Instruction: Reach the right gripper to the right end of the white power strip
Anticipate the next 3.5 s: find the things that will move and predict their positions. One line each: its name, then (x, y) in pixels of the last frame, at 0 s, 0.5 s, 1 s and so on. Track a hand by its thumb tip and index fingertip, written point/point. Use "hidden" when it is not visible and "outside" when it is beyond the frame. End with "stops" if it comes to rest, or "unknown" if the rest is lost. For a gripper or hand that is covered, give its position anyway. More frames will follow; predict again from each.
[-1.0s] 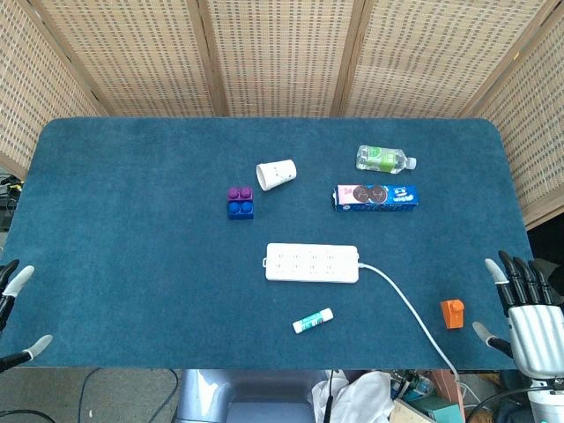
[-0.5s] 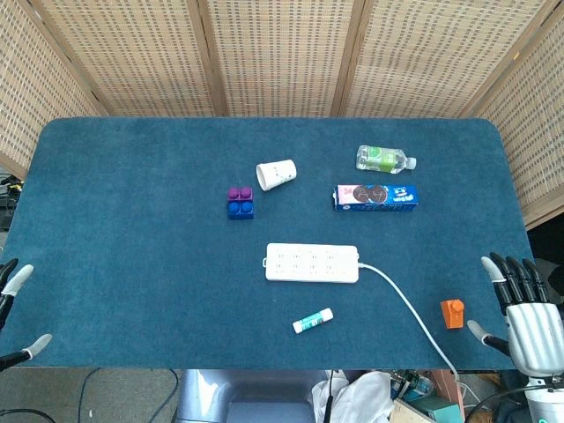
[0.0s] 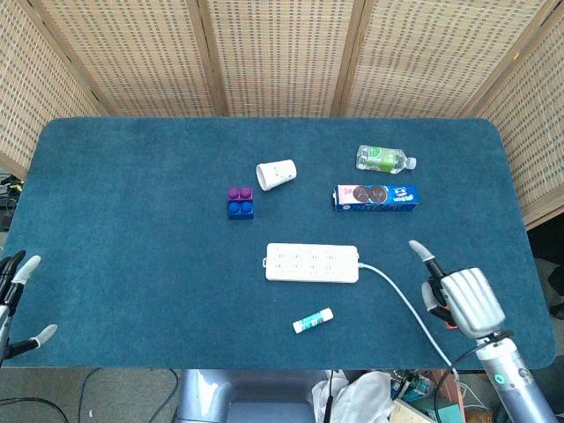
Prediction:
left robot hand: (55, 327)/(38, 257) (58, 317)/(42, 249) (60, 316)/(44, 248) (61, 315)/(45, 248) (61, 315)/(46, 248) (61, 315)/(45, 248) (59, 317)/(43, 249) (56, 322)/(41, 253)
right robot hand: (426, 286)/(411, 242) (367, 275)/(348, 263) (356, 270)/(340, 259) (357, 269)/(343, 262) (356, 270)/(344, 263) (354, 271)/(343, 265) (353, 263)/(338, 254) (419, 306)/(416, 247)

